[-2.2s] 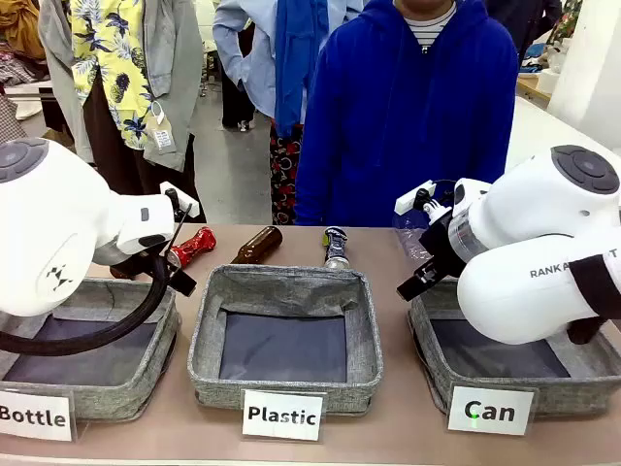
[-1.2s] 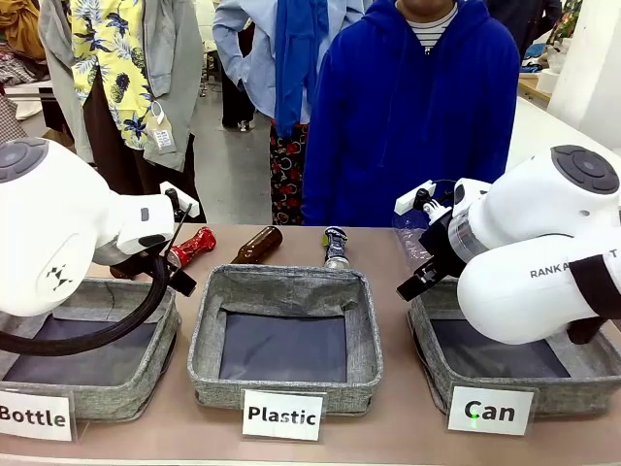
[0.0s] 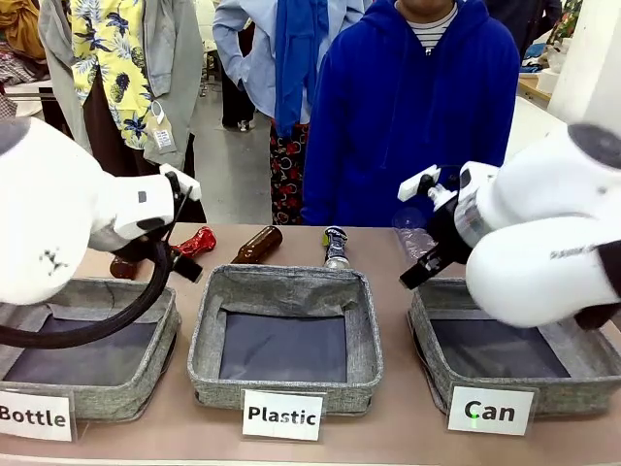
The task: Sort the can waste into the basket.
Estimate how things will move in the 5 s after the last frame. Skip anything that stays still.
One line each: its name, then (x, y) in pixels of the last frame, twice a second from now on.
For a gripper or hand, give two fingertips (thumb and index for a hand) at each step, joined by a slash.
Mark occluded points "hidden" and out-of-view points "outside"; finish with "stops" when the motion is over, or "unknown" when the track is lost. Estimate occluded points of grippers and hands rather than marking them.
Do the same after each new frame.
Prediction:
large clear plastic bottle: (416, 244) (416, 244) (416, 244) (416, 244) (416, 244) (418, 244) (417, 220) (391, 189) (366, 222) (353, 293) (345, 335)
person's hand: outside outside outside (367, 166)/(375, 170) (417, 190)/(415, 209) (430, 219)/(422, 234) (431, 203)/(418, 215) (386, 161)/(379, 178) (362, 189)/(350, 204) (368, 264)/(341, 267) (374, 274)/(348, 273)
robot's left gripper: (200, 278)/(165, 257) (166, 242)/(148, 236) outside/(7, 254) outside outside (58, 197)/(41, 228) (158, 213)/(126, 210) (180, 221)/(141, 217) (181, 214)/(141, 216) (187, 222)/(151, 218) (194, 241)/(176, 226)
robot's right gripper: (437, 257)/(403, 280) (482, 223)/(458, 219) (613, 222)/outside outside outside stops

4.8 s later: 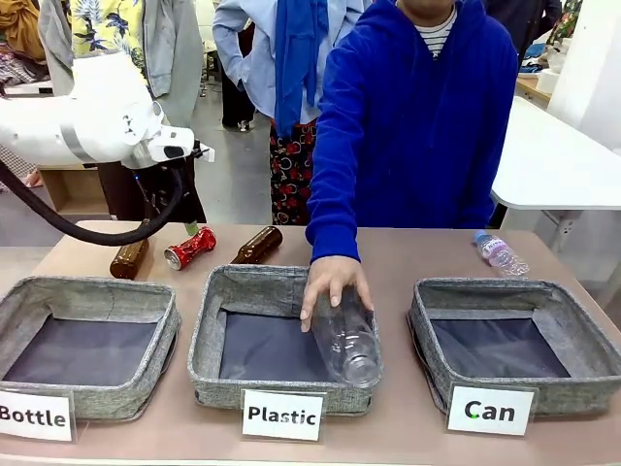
crushed red can: (190, 249) (190, 249) (191, 249) (189, 246) (185, 236) (162, 207) (73, 209) (3, 258) (56, 249) (180, 225) (293, 205)
person's hand: (372, 309)/(336, 304) (377, 221)/(367, 226) (369, 182)/(368, 189) (343, 224)/(338, 235) outside outside outside (421, 187)/(423, 199) (491, 210)/(493, 226) (524, 243)/(524, 253) (510, 244)/(512, 253)
robot's left gripper: (194, 235)/(171, 221) (196, 256)/(179, 241) (202, 264)/(186, 250) (199, 262)/(187, 251) (195, 259)/(192, 256) (181, 225)/(181, 225) (70, 246)/(70, 246) outside (62, 286)/(62, 286) (237, 259)/(237, 259) (304, 237)/(304, 237)

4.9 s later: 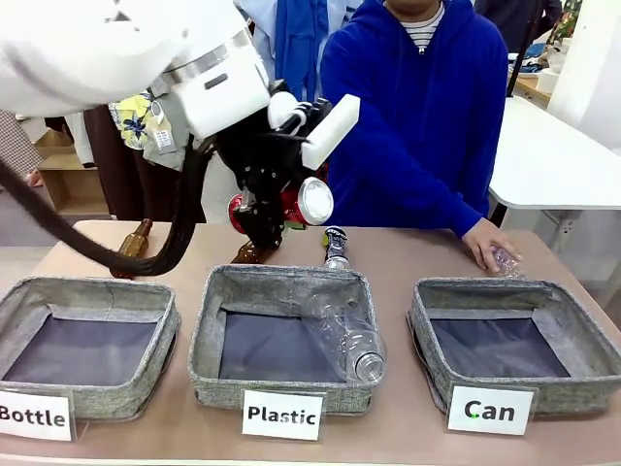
crushed red can: (280, 207) (344, 196) (569, 276) (546, 271) (538, 317) (533, 345) stops
small water bottle with pink label: (501, 257) (477, 223) (376, 190) hidden hidden (254, 302) (260, 327) (262, 364) stops
person's hand: (515, 252)/(519, 260) (490, 212)/(483, 222) (378, 179)/(379, 195) outside outside (285, 281)/(240, 292) (284, 278)/(231, 286) outside (342, 202)/(337, 208) outside outside
robot's left gripper: (304, 237)/(304, 237) (371, 221)/(371, 221) (595, 295)/(595, 295) (554, 287)/(554, 287) (555, 306)/(553, 271) (556, 309)/(553, 265) (556, 305)/(553, 258) (549, 291)/(544, 245) (463, 189)/(454, 156) (284, 130)/(267, 123) (98, 242)/(98, 253)
robot's right gripper: outside outside outside outside outside outside outside outside outside (619, 311)/outside (578, 325)/(611, 276)

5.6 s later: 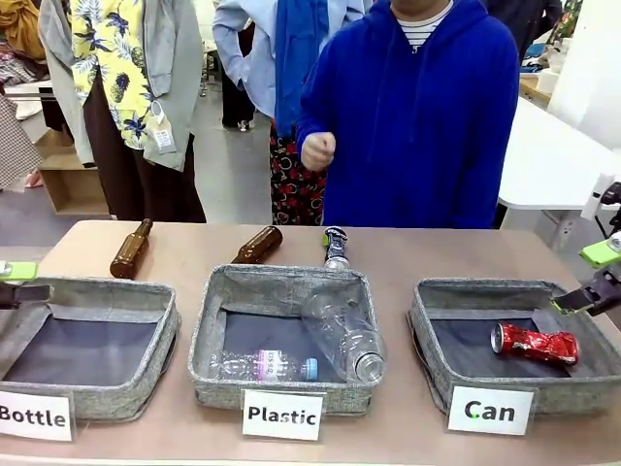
brown glass bottle: (131, 250) (131, 250) (132, 251) (135, 251) (135, 243) (125, 255) (118, 300) (111, 346) (70, 343) (73, 344) (88, 347)
person's hand: (332, 144)/(331, 155) (251, 197)/(225, 195) (192, 235)/(153, 224) (166, 250)/(132, 239) (159, 248)/(127, 232) (159, 241)/(125, 226) (164, 248)/(133, 244) (170, 254)/(141, 262) (199, 190)/(180, 202) (282, 150)/(280, 158) outside
robot's left gripper: (35, 277)/(50, 294) (43, 272)/(55, 289) (42, 272)/(55, 289) (42, 272)/(55, 289) (42, 272)/(54, 289) (42, 272)/(54, 289) outside outside (24, 240)/(44, 263) (111, 277)/(110, 292) (90, 266)/(93, 283)
robot's right gripper: (558, 307)/(584, 258) (560, 310)/(587, 260) (555, 307)/(583, 262) (440, 251)/(441, 251) (427, 252)/(428, 254) (386, 216)/(359, 192) (364, 209)/(329, 185) (363, 219)/(327, 200) (364, 224)/(327, 208) (351, 237)/(312, 229) (339, 252)/(300, 253)

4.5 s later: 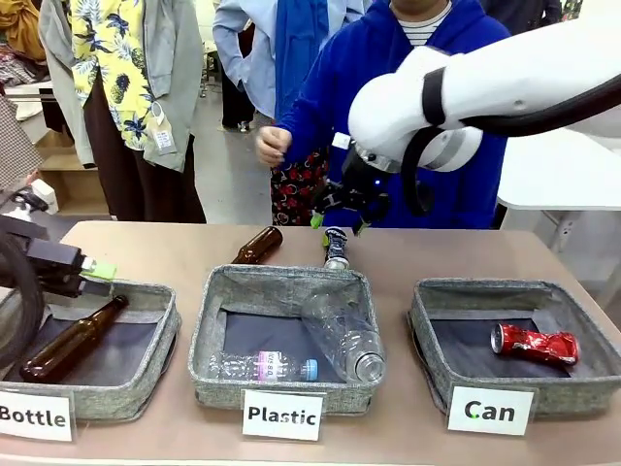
brown glass bottle: (73, 344) (88, 347) (92, 349) stops
brown glass bottle: (252, 251) (252, 251) (252, 251) (252, 251) (245, 256) (227, 269) (209, 281) (191, 293) (173, 305) (155, 317) (137, 330)
person's hand: (282, 150)/(280, 158) outside outside outside outside outside outside outside outside outside (165, 301)/(125, 307)
robot's left gripper: (111, 277)/(110, 292) (90, 266)/(93, 283) stops
robot's right gripper: (351, 237)/(312, 229) (339, 252)/(300, 253) (345, 253)/(307, 255) (351, 248)/(313, 251) (355, 251)/(318, 254) (355, 255)/(319, 257) (377, 209)/(343, 194) (445, 181)/(419, 151) (445, 181)/(419, 151) (470, 177)/(450, 140) (451, 202)/(429, 169)

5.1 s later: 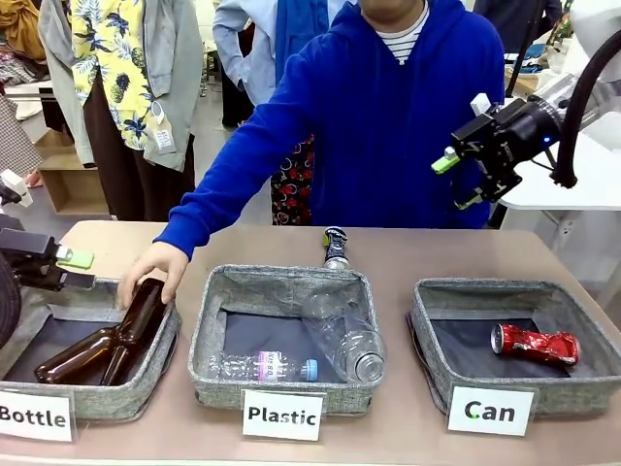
crushed dark blue can: (336, 249) (336, 249) (336, 249) (336, 249) (336, 249) (336, 249) (336, 249) (336, 249) (336, 249) (339, 249) (348, 249)
person's hand: (165, 301)/(125, 307) (202, 216)/(193, 220) (256, 221)/(248, 228) (310, 227)/(302, 235) outside outside outside outside outside outside outside
robot's right gripper: (456, 206)/(435, 172) (463, 205)/(441, 173) (401, 188)/(370, 171) (393, 201)/(361, 187) (378, 216)/(343, 207) (365, 235)/(328, 233) (358, 239)/(321, 238) (353, 244)/(317, 243) (344, 246)/(321, 245) (345, 245)/(332, 245) (348, 241)/(343, 241)

